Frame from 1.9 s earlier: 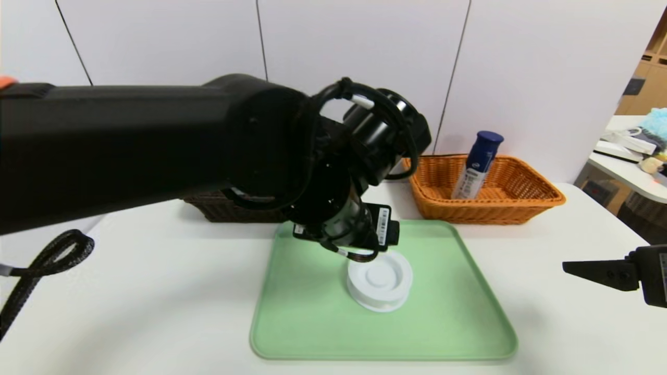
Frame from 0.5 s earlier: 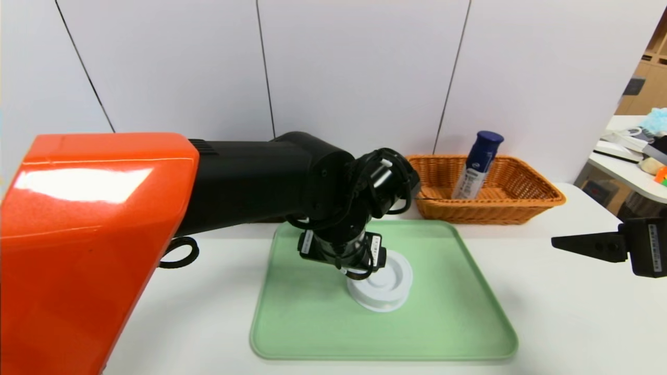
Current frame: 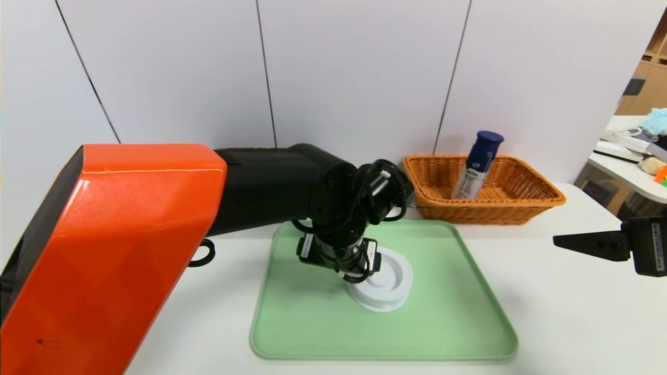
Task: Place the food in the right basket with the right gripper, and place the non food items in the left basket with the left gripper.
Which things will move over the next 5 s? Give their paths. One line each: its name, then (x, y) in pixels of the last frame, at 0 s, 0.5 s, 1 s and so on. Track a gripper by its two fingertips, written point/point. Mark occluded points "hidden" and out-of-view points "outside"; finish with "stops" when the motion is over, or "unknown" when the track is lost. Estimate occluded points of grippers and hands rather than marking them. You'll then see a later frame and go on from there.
robot's left gripper: (318, 251)/(371, 263) (318, 253)/(370, 264) (316, 253)/(368, 264) (315, 252)/(366, 262) (313, 251)/(364, 261) (313, 252)/(364, 262) (316, 254)/(367, 263) (318, 259)/(370, 266) (318, 259)/(370, 267) (324, 261)/(367, 267) (336, 262)/(352, 264)
robot's right gripper: (572, 231)/(640, 226) (570, 230)/(636, 224) (568, 229)/(634, 224) (560, 228)/(625, 222) (555, 229)/(620, 222) stops

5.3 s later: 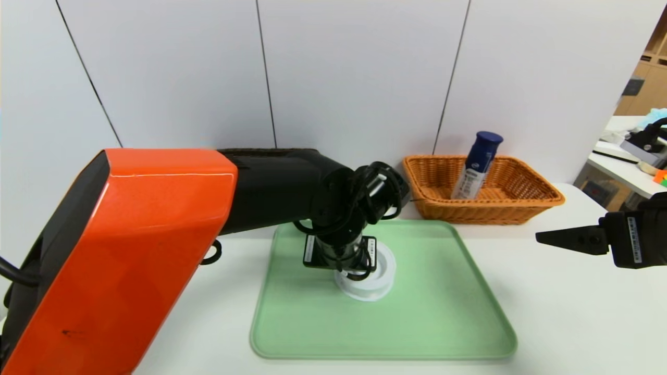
round white plastic dish: (365, 270) (370, 255) (383, 225) (338, 172) (273, 145) (258, 154) (258, 163) (259, 171) (263, 179) (267, 185) (267, 185)
robot's left gripper: (341, 261)/(346, 261) (345, 242)/(350, 242) (358, 218)/(364, 218) (314, 167)/(320, 166) (245, 139)/(250, 137) (233, 151)/(237, 149) (232, 161)/(236, 159) (239, 174)/(242, 172) (239, 178)/(244, 175) (229, 180)/(254, 166) (208, 141)/(250, 129)
robot's right gripper: (552, 227)/(616, 221) (555, 229)/(620, 223) (563, 238)/(628, 232) (565, 241)/(631, 236) (566, 237)/(633, 234) (568, 240)/(635, 237) (576, 247)/(644, 243) (578, 247)/(646, 243) (576, 256)/(643, 251) stops

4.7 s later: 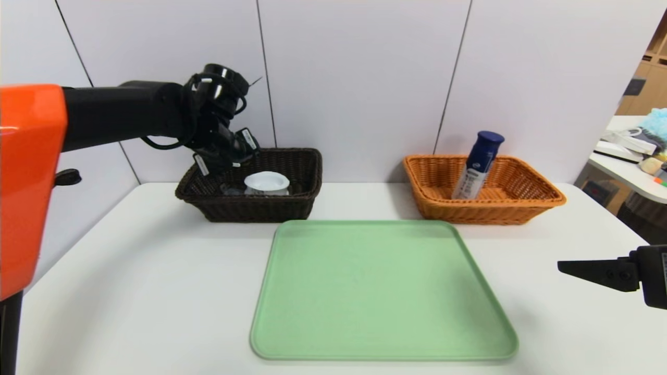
robot's left gripper: (223, 168)/(255, 151) (201, 113)/(249, 111) (202, 115)/(253, 130) (109, 114)/(182, 129) outside/(18, 135) outside outside outside outside outside outside
robot's right gripper: (577, 257)/(644, 253) (578, 247)/(645, 242) (577, 239)/(643, 220) (601, 249)/outside (661, 265)/outside outside outside outside outside outside outside

